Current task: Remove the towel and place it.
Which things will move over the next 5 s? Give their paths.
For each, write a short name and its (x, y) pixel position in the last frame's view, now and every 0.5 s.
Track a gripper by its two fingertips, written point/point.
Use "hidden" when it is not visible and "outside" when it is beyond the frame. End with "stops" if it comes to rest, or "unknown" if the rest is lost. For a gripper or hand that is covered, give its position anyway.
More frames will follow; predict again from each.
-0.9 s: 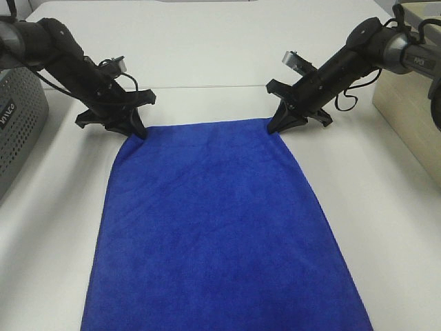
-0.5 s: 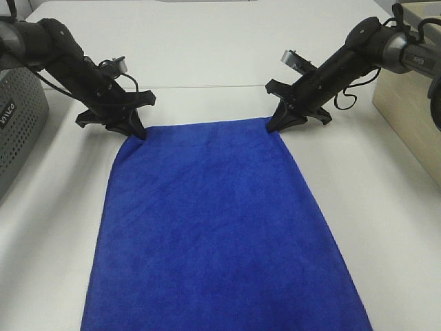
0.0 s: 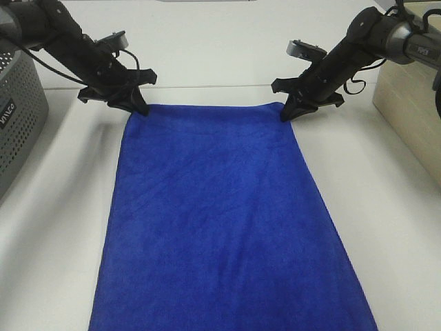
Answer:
blue towel: (223, 230) (224, 220) (232, 217) (229, 215) (229, 217) (229, 219) stops
left gripper: (148, 113)/(145, 115) (150, 88)/(148, 91) (165, 81)/(161, 87) (166, 73)/(160, 78) (174, 78)/(170, 82) (173, 67)/(169, 73) (172, 57)/(168, 65) (171, 47)/(167, 57) outside outside outside
right gripper: (281, 117)/(284, 121) (285, 102)/(288, 105) (289, 87)/(291, 92) (288, 89)/(292, 95) (289, 87)/(292, 92) (286, 79)/(299, 83) (284, 71)/(305, 73) (282, 63)/(311, 63) outside outside outside

